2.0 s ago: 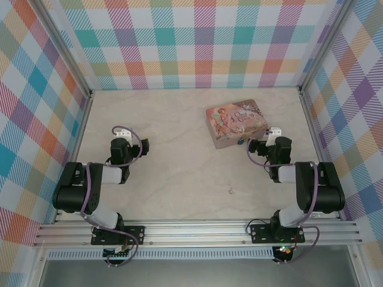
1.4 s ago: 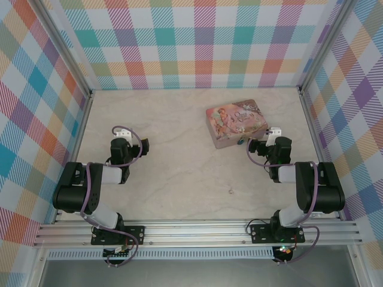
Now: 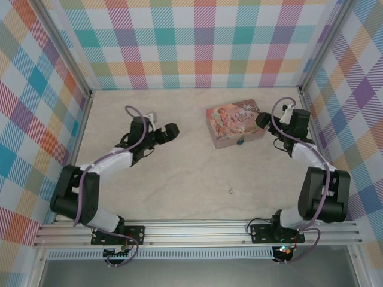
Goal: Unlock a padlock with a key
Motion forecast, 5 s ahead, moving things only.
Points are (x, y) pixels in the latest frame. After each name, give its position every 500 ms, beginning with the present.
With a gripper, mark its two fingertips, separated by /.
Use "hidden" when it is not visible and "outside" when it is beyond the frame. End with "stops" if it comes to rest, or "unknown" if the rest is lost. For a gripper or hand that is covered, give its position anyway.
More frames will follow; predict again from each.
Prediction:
pink illustrated tin box: (237, 124) (237, 124) (235, 123) (220, 130) (204, 136) (198, 138) stops
small blue padlock: (241, 141) (243, 141) (239, 141) (224, 148) (201, 154) (192, 156) stops
robot's left gripper: (160, 132)/(176, 128) (195, 129)/(210, 126) (210, 126)/(222, 123) (193, 135)/(206, 132) (173, 131)/(187, 127) (164, 124)/(181, 121) (153, 128)/(171, 125) stops
robot's right gripper: (260, 116)/(276, 122) (257, 116)/(271, 124) (252, 117)/(263, 122) (235, 126)/(247, 130) (212, 144)/(224, 144) (218, 153)/(234, 154) (227, 183)/(239, 184) (229, 191)/(235, 191) (231, 191)/(235, 191) (230, 187)/(235, 187) (231, 187)/(235, 188)

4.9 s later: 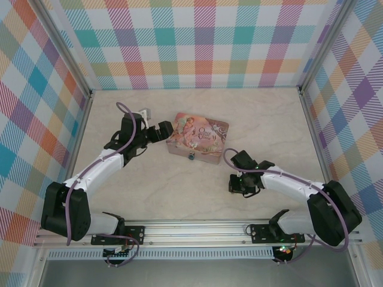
robot's left gripper: (152, 130)/(170, 126) (152, 130)/(170, 127) (152, 130)/(169, 127) (160, 126)/(173, 124) (188, 132)/(197, 131) (204, 138)/(210, 137) (208, 137)/(211, 136) (210, 136)/(210, 136) (208, 137)/(211, 135) (206, 138)/(211, 136) (209, 136)/(210, 135)
robot's right gripper: (232, 187)/(235, 188) (231, 188)/(234, 188) (232, 191)/(233, 191) (228, 166)/(228, 166) (216, 139)/(216, 139) (213, 139)/(213, 139) stops

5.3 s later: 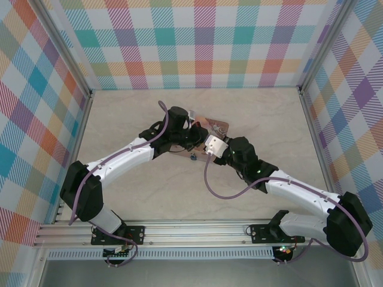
robot's left gripper: (209, 136)/(210, 136) (206, 138)/(206, 138) (202, 142)/(202, 142) (204, 145)/(204, 145) (204, 144)/(204, 144) (204, 144)/(204, 144) (204, 144)/(204, 144) (203, 145)/(203, 145) (203, 145)/(203, 145) (203, 145)/(203, 146) (198, 139)/(205, 148)
robot's right gripper: (212, 139)/(213, 138) (214, 148)/(222, 136) (215, 154)/(219, 142) (207, 158)/(208, 148) (206, 154)/(206, 152) (206, 152)/(206, 151) (205, 154)/(206, 147) (207, 155)/(209, 142) (203, 156)/(204, 150) (203, 153)/(204, 150) (204, 151)/(204, 151)

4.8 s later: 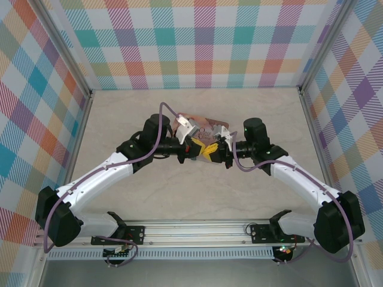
robot's left gripper: (203, 146)/(203, 146) (179, 133)/(192, 142) (178, 155)/(192, 159) (183, 155)/(197, 159) (188, 154)/(197, 157) (191, 153)/(198, 156) (195, 153)/(200, 155) (194, 152)/(198, 153) stops
robot's right gripper: (204, 152)/(204, 151) (206, 149)/(206, 149) (202, 142)/(202, 142) (205, 137)/(205, 137) (206, 137)/(206, 137) (206, 137)/(206, 137) (206, 137)/(206, 137) (206, 137)/(206, 137) (211, 136)/(211, 136) (204, 162)/(205, 162) (206, 161)/(207, 161)

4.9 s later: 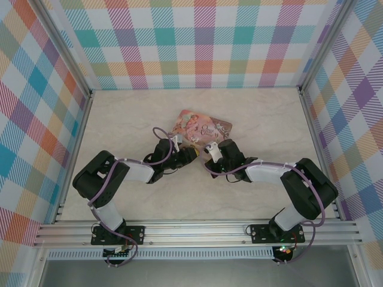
robot's left gripper: (196, 153)/(198, 152) (197, 152)/(199, 151) (198, 152)/(200, 151) (198, 152)/(200, 151) (197, 152)/(199, 151) (197, 152)/(198, 151) (197, 152)/(198, 150) (197, 149)/(199, 148) (198, 148)/(199, 146) (199, 148)/(201, 147) (201, 146)/(202, 145)
robot's right gripper: (206, 162)/(206, 162) (206, 159)/(206, 159) (206, 157)/(206, 157) (206, 156)/(206, 156) (205, 155)/(205, 155) (205, 155)/(205, 155) (204, 154)/(204, 154) (204, 152)/(204, 151) (204, 151)/(205, 150) (205, 151)/(205, 151) (205, 147)/(205, 147)

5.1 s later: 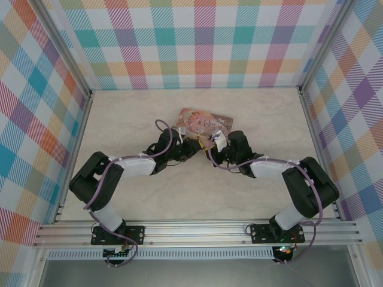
robot's left gripper: (201, 147)/(202, 146) (199, 155)/(206, 151) (189, 155)/(196, 149) (193, 154)/(198, 149) (198, 155)/(201, 152) (199, 153)/(200, 152) (200, 152)/(200, 151) stops
robot's right gripper: (205, 148)/(205, 148) (205, 155)/(205, 155) (203, 155)/(204, 155) (201, 156)/(202, 156) (200, 157)/(200, 157) (200, 155)/(203, 156) (207, 152)/(218, 146) (208, 160)/(214, 148) (207, 159)/(210, 152) (204, 154)/(205, 150) (204, 152)/(205, 151)

